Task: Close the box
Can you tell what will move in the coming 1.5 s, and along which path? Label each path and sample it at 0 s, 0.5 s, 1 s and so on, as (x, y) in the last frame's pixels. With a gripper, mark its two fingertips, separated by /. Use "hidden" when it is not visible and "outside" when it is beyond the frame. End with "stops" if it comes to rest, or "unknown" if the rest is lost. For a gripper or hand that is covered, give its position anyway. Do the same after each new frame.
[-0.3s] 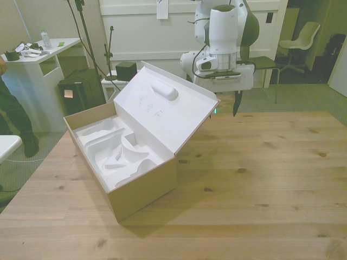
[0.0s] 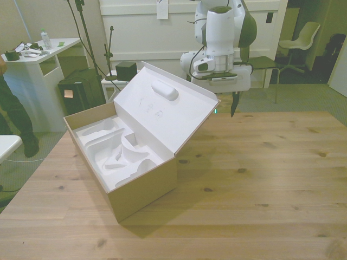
cardboard box with hinged lid: (139, 141) (139, 141) (132, 138) (120, 154)
gripper: (209, 116)/(230, 114) (183, 93)/(205, 92) (134, 55)/(156, 52) (102, 65)/(121, 63)

